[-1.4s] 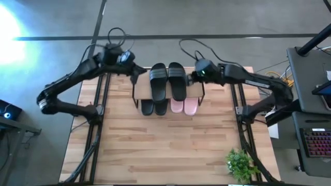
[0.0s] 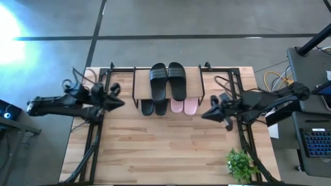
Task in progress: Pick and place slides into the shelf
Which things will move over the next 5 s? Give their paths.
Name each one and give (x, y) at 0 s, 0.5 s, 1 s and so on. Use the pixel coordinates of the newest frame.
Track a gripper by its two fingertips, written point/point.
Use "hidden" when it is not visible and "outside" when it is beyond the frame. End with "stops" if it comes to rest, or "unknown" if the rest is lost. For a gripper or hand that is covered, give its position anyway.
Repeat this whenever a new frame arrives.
robot's left gripper: (123, 103)/(123, 103) (117, 105)/(117, 105) (123, 105)/(123, 105) (123, 103)/(123, 104) (124, 102)/(124, 103) (124, 101)/(124, 101) (126, 102)/(126, 102) (125, 101)/(125, 101) (126, 101)/(126, 101) (126, 97)/(126, 97) (127, 107)/(127, 107)
robot's right gripper: (200, 119)/(200, 119) (212, 118)/(212, 118) (221, 116)/(221, 116) (213, 110)/(213, 110) (210, 111)/(210, 111) (208, 113)/(208, 113) (206, 111)/(206, 111) (208, 111)/(208, 111) stops

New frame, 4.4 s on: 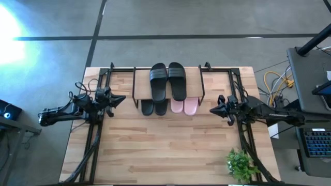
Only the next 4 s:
robot's left gripper: (126, 97)/(126, 97) (127, 107)/(127, 107) stops

